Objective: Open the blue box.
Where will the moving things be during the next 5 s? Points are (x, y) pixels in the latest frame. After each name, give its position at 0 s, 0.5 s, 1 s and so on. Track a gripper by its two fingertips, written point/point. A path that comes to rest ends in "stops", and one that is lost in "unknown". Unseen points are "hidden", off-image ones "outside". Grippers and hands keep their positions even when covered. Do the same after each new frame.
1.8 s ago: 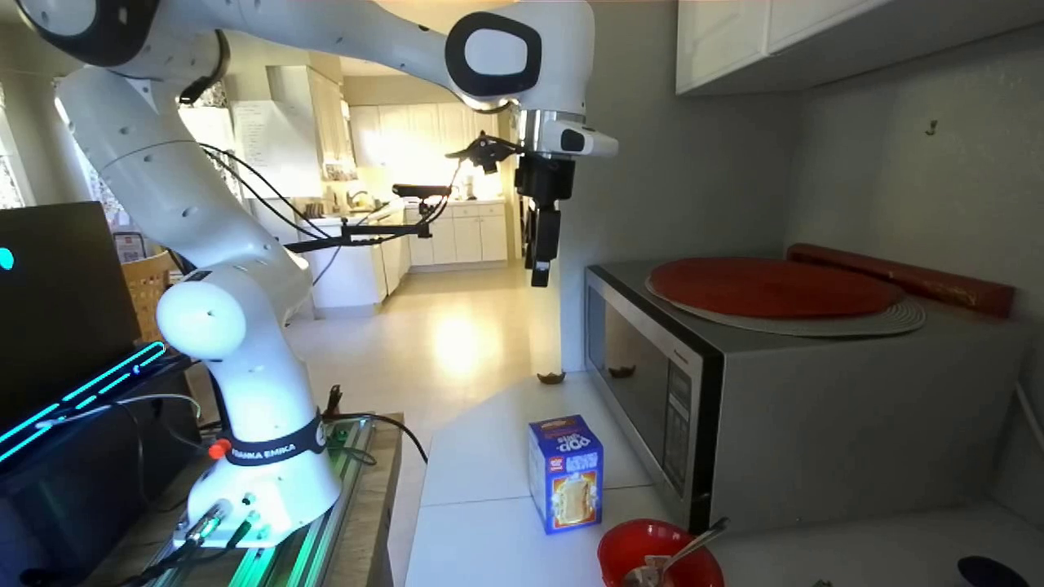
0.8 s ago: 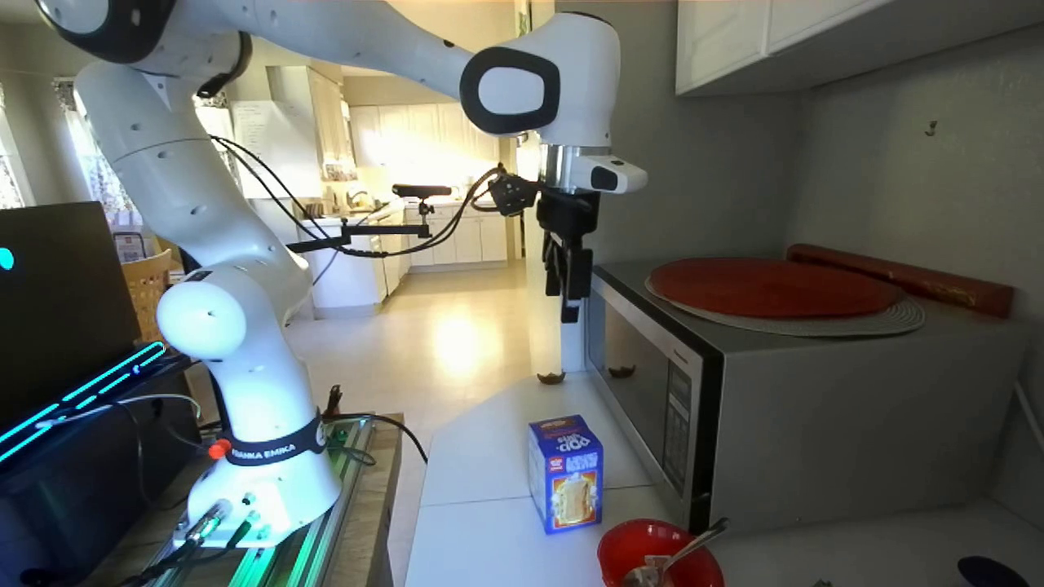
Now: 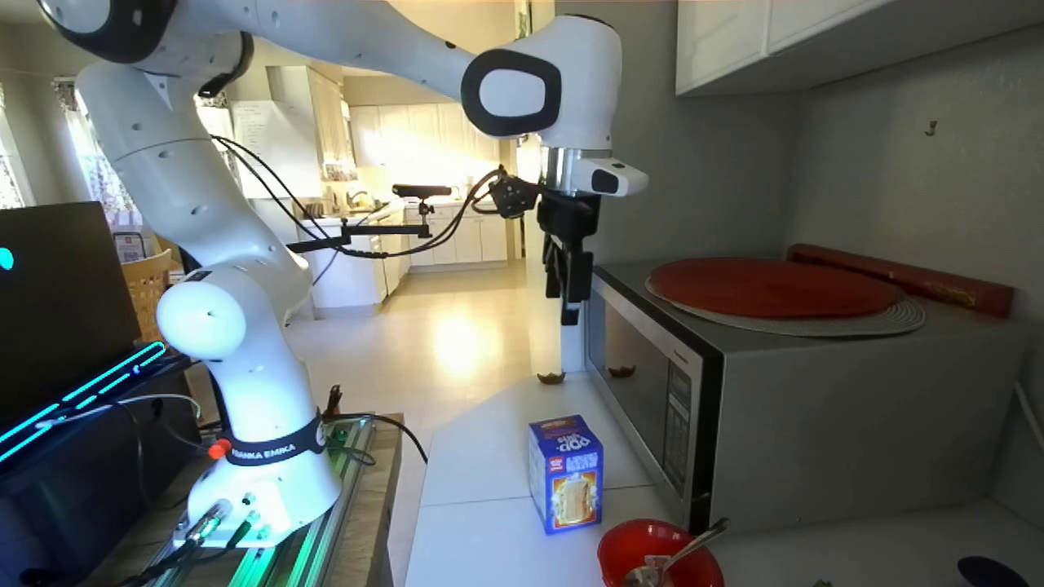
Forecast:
gripper: (570, 325)/(555, 301) (583, 366)/(565, 333) (581, 406)/(564, 362) (579, 409)/(561, 365) (565, 440)/(544, 391) (574, 452)/(551, 400) (579, 466)/(557, 414) (585, 469)/(563, 418) (588, 478)/(567, 433) (584, 473)/(570, 443) (578, 466)/(574, 457)

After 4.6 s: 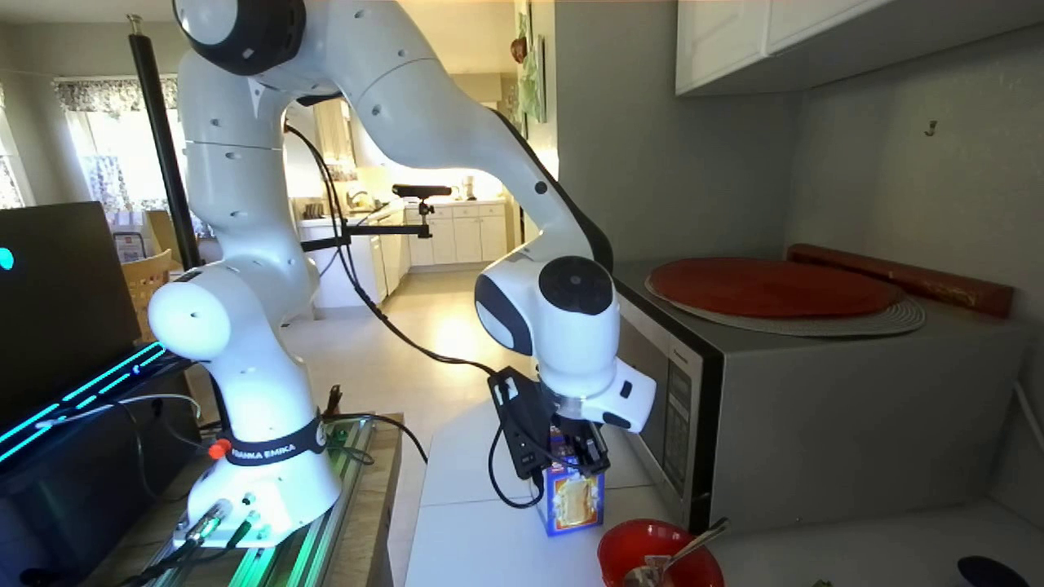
gripper: (584, 473)/(571, 444) (576, 464)/(575, 461) (578, 473)/(570, 454) (583, 474)/(562, 429) (554, 438)/(531, 388) (533, 411)/(516, 361) (535, 417)/(518, 368) (556, 427)/(535, 380) (562, 444)/(540, 398) (563, 450)/(541, 404) (563, 446)/(548, 416)

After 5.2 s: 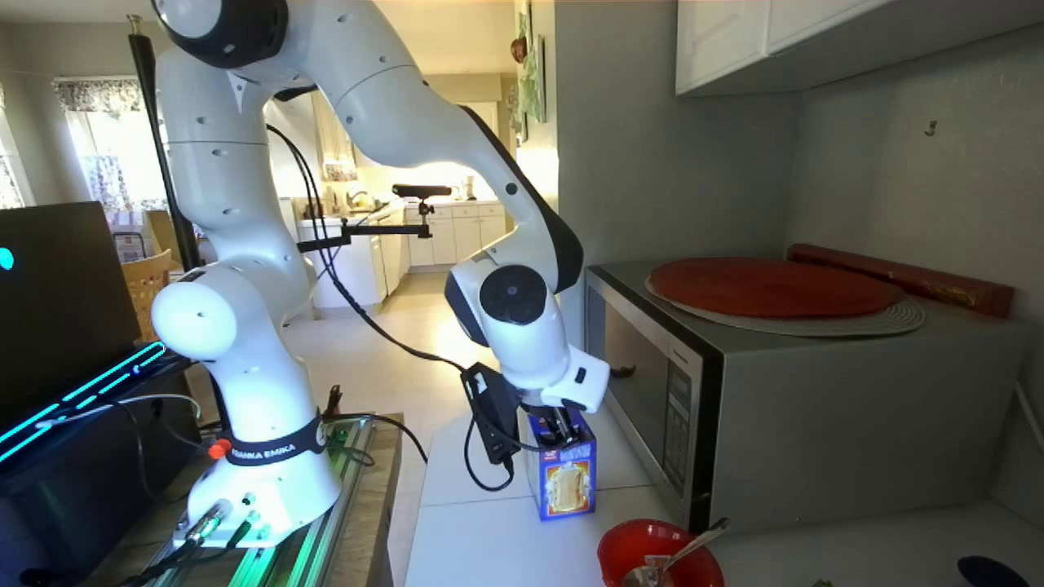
blue Pop-Tarts box: (561, 465) (561, 471) (563, 474) (570, 477) (579, 480) (590, 465) (606, 446) (605, 459) (581, 471) (567, 457) (563, 484)
gripper: (563, 445)/(550, 418) (570, 454)/(547, 409) (569, 461)/(545, 420) (565, 459)/(546, 434) (560, 443)/(554, 435) (566, 420)/(565, 419) (582, 401)/(581, 401) (571, 429)/(570, 429) (546, 446)/(544, 446) (531, 435)/(530, 436) (533, 437)/(509, 443)

